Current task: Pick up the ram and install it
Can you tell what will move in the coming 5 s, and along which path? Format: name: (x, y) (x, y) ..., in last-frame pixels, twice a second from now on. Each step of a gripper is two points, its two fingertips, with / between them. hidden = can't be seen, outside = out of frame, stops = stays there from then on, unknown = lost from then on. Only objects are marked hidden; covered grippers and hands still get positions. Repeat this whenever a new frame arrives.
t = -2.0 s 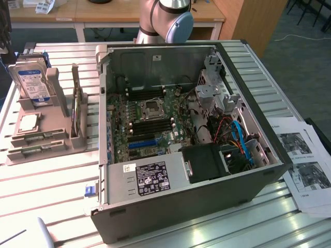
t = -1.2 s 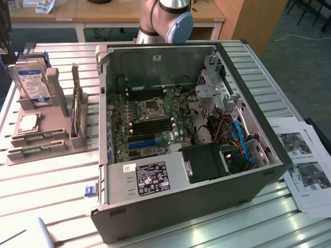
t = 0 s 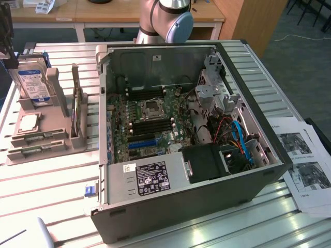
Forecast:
black robot gripper: (12, 68)/(13, 64) (13, 70)/(14, 66) (13, 72)/(14, 68) (14, 74)/(15, 69) (15, 76)/(16, 71) (15, 76)/(16, 72) (15, 77)/(16, 72) (15, 78)/(16, 73) (14, 79)/(16, 73) stops

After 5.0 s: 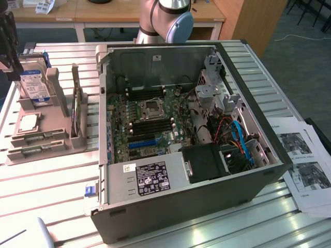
black robot gripper: (14, 81)/(17, 75) (15, 82)/(17, 77) (16, 83)/(17, 78) (16, 83)/(18, 78) (17, 84)/(18, 79) (17, 86)/(19, 81) (18, 89)/(20, 84) (19, 92)/(20, 86) (20, 94)/(21, 89) (20, 96)/(22, 91) (21, 99)/(22, 94)

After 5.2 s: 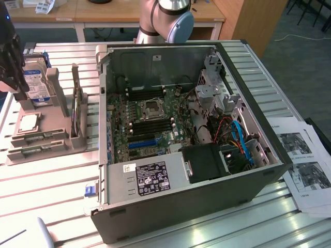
black robot gripper: (21, 100)/(23, 95) (22, 102)/(23, 97) (23, 104)/(24, 99) (24, 107)/(25, 102) (26, 112)/(27, 106) (28, 117)/(29, 112) (29, 120)/(30, 115) stops

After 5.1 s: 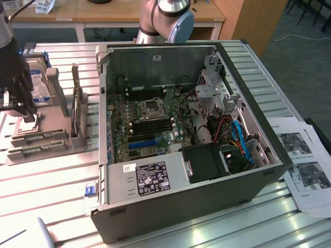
black robot gripper: (30, 122)/(32, 117) (30, 123)/(31, 118) (29, 125)/(31, 119) (29, 127)/(30, 122) (28, 130)/(30, 125) (27, 133)/(29, 128) (27, 134)/(29, 129) (27, 136)/(29, 131) (28, 137)/(30, 132) (29, 140)/(31, 135) (30, 142)/(32, 137)

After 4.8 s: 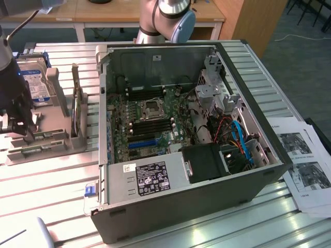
black robot gripper: (30, 141)/(32, 136) (31, 143)/(33, 137) (32, 144)/(33, 139) (33, 146)/(34, 141) (34, 147)/(35, 142) (34, 148)/(36, 143) (36, 148)/(37, 143) (38, 148)/(39, 143) stops

